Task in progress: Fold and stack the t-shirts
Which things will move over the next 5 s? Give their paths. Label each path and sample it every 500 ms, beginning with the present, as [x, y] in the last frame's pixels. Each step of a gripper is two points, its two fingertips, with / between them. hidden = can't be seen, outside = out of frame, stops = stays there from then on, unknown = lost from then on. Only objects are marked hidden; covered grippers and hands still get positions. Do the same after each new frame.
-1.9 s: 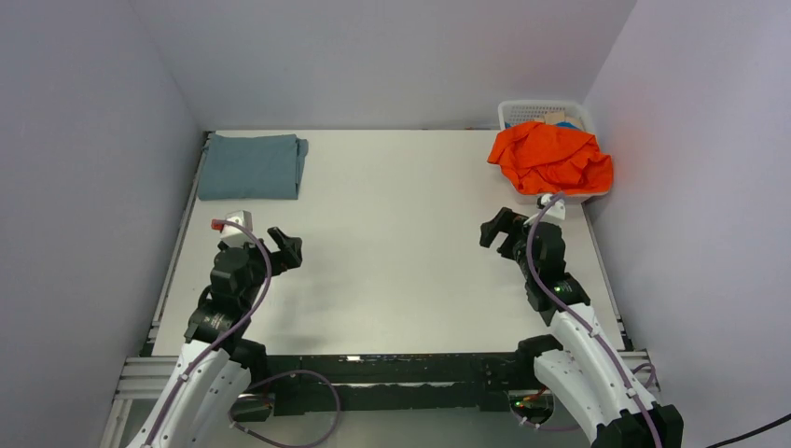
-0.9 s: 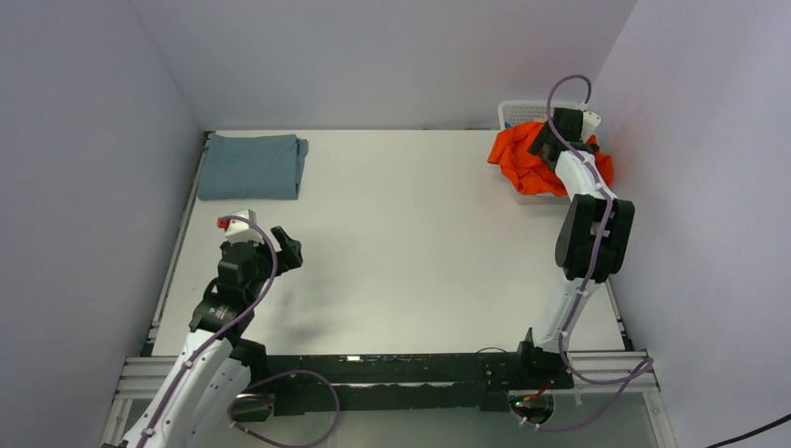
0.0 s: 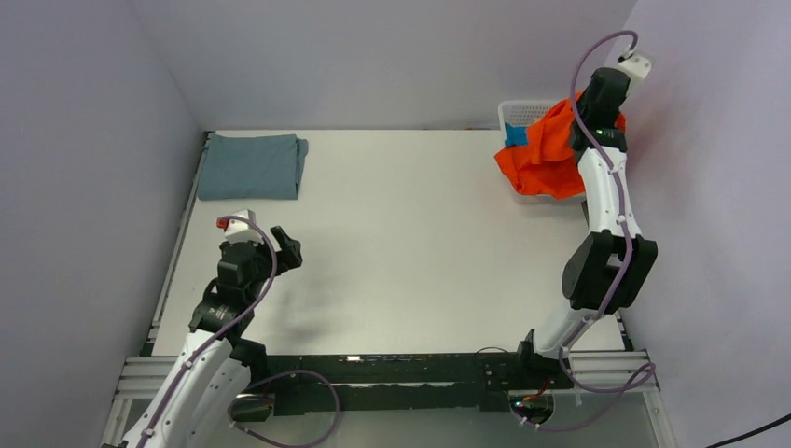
orange t-shirt: [559, 152] [488, 120] [385, 150] [380, 232] [380, 245] [382, 245] [379, 245] [373, 229] [365, 213] [357, 240] [368, 257]
robot's left gripper: [265, 253]/[297, 243] [265, 252]/[297, 242] [255, 262]/[285, 246] [266, 273]/[295, 255] [290, 265]/[319, 251] [316, 246]/[316, 246] [306, 251]/[306, 251] [284, 207]/[284, 207] [214, 148]/[214, 148] [134, 161]/[134, 161] [290, 113]/[292, 113]
robot's right gripper: [593, 100]/[593, 100] [513, 46]/[513, 46] [419, 114]/[421, 113] [454, 196]/[486, 199] [427, 251]/[457, 245] [419, 279]/[445, 271] [437, 278]/[439, 277] [464, 213]/[464, 213] [499, 140]/[499, 140] [524, 158]/[524, 158] [488, 157]/[489, 157]

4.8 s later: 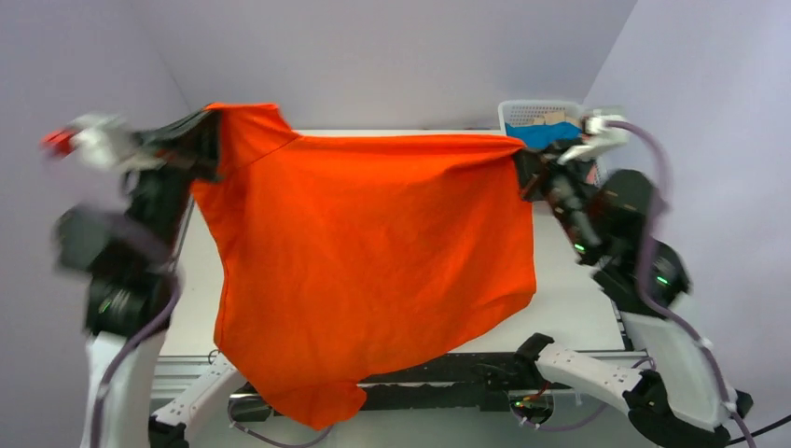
orange t-shirt: [358, 250] [384, 268] [399, 280] [400, 273] [399, 241] [399, 229] stops
robot's left gripper: [218, 107]/[218, 107] [309, 172]/[340, 170] [307, 171]/[339, 167] [331, 243]/[360, 238] [330, 198]/[356, 188] [328, 187]/[354, 179] [327, 246]/[360, 244] [312, 326]/[337, 326] [323, 319]/[338, 319] [334, 313]/[334, 313] [328, 321]/[328, 321]
robot's right gripper: [510, 147]/[510, 147] [462, 197]/[491, 198] [456, 188]/[491, 193] [445, 248]/[476, 253] [444, 202]/[472, 212] [446, 189]/[474, 197] [471, 203]/[501, 215] [474, 211]/[504, 224] [480, 214]/[511, 228] [498, 237]/[528, 256] [502, 276]/[518, 287]

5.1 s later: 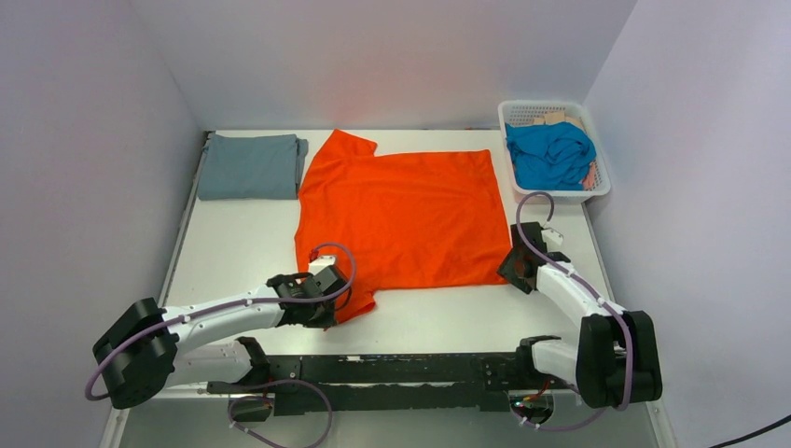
orange t-shirt: [397, 224] [391, 236] [387, 238] [392, 228] [392, 218] [392, 215] [392, 214] [393, 221] [392, 249] [386, 261] [382, 267]
robot's left gripper: [328, 321]/[328, 321] [322, 339]/[322, 339] [340, 326]/[340, 326] [332, 254]/[332, 254] [321, 224]/[321, 224] [317, 210]/[317, 210] [300, 207]/[330, 196] [325, 233]/[351, 222] [320, 269]/[348, 259] [306, 295]/[336, 284] [296, 222]/[328, 212]
robot's right gripper: [504, 275]/[516, 283] [510, 285]/[510, 285] [501, 283]/[501, 283] [496, 250]/[496, 250] [497, 231]/[497, 231] [496, 221]/[496, 221] [477, 197]/[505, 212] [441, 225]/[470, 233] [446, 266]/[476, 274] [445, 292]/[475, 303] [447, 249]/[478, 260]

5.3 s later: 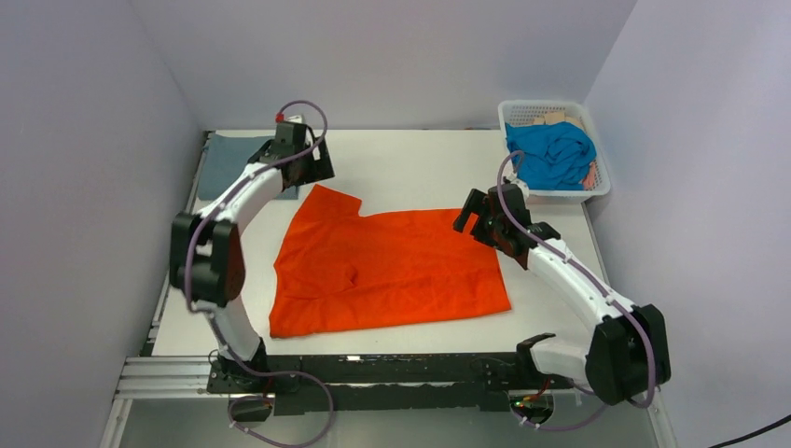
orange t-shirt: [382, 267] [382, 267] [382, 267] [382, 268] [382, 269] [384, 270] [388, 272] [393, 277] [395, 284] stops
robot's left gripper: [298, 182]/[330, 174] [306, 185]/[329, 181] [317, 188]/[325, 187] [324, 195]/[324, 195] [325, 194]/[325, 194] [325, 199]/[325, 199] [327, 212]/[327, 212] [318, 241]/[318, 241] [313, 273]/[313, 273] [309, 296]/[311, 295] [298, 290]/[329, 280]
robot's right gripper: [455, 223]/[485, 237] [463, 223]/[491, 238] [462, 228]/[490, 243] [464, 206]/[493, 220] [469, 200]/[489, 207] [482, 209]/[483, 210] [479, 208]/[479, 208] [491, 218]/[491, 218] [498, 218]/[498, 218] [493, 237]/[504, 240] [486, 221]/[518, 236]

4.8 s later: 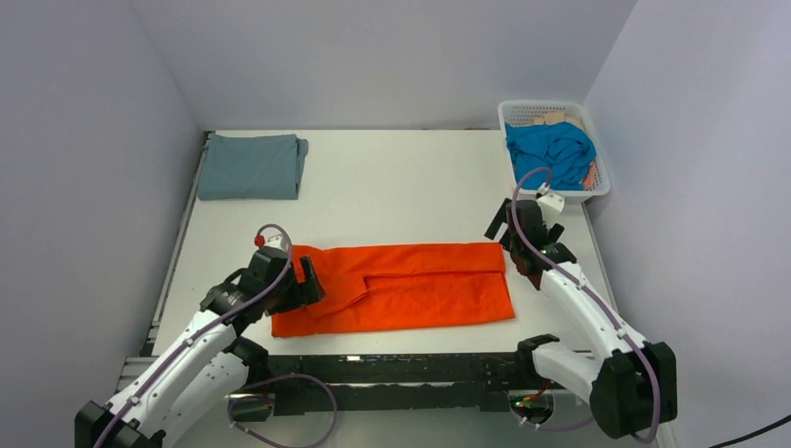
orange t-shirt: [393, 288] [393, 287] [396, 253] [398, 249] [398, 245] [398, 245] [398, 245] [398, 245] [397, 239] [396, 217] [395, 207]
robot's left gripper: [292, 303]/[324, 293] [318, 282]/[347, 271] [355, 197]/[379, 184] [400, 172]/[417, 156] [413, 159]/[432, 149] [368, 252]/[394, 254] [350, 324]/[371, 325] [371, 337]/[371, 337] [369, 320]/[369, 320] [366, 267]/[366, 267] [369, 222]/[369, 222]
robot's right gripper: [497, 228]/[529, 244] [452, 237]/[481, 246] [422, 272]/[450, 273] [397, 310]/[422, 305] [416, 278]/[444, 278] [424, 300]/[453, 304] [431, 321]/[452, 327] [436, 327]/[441, 329] [434, 312]/[434, 312] [431, 251]/[431, 251] [430, 212]/[430, 212]

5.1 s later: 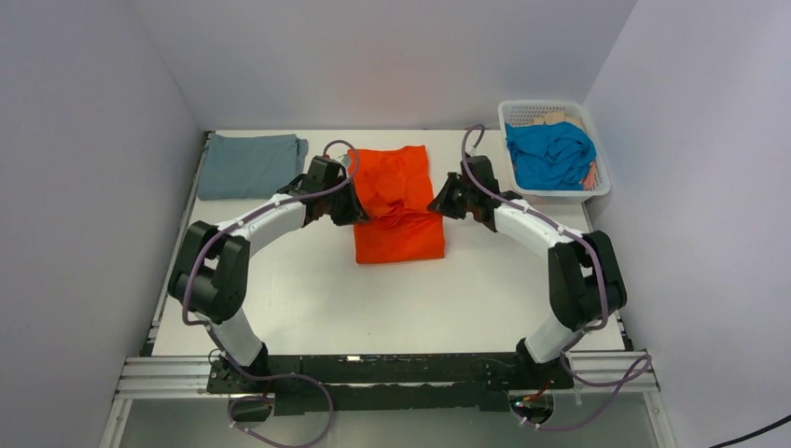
orange t-shirt: [395, 205] [397, 202] [395, 202] [395, 202] [395, 202] [394, 219] [390, 244] [388, 241] [385, 233] [385, 228] [386, 225]
robot's left gripper: [369, 219]/[369, 219] [366, 210]/[371, 208] [346, 207]/[373, 199] [344, 258]/[367, 250] [362, 251]/[370, 248] [364, 256]/[364, 256] [356, 286]/[356, 286] [345, 259]/[345, 259] [339, 219]/[339, 219] [341, 210]/[341, 210] [328, 195]/[352, 180]
robot's right gripper: [429, 207]/[429, 207] [430, 199]/[430, 199] [420, 190]/[448, 199] [428, 230]/[455, 238] [434, 242]/[452, 248] [439, 254]/[439, 254] [447, 271]/[447, 271] [439, 238]/[439, 238] [432, 204]/[432, 204] [428, 197]/[428, 197] [422, 164]/[443, 176]

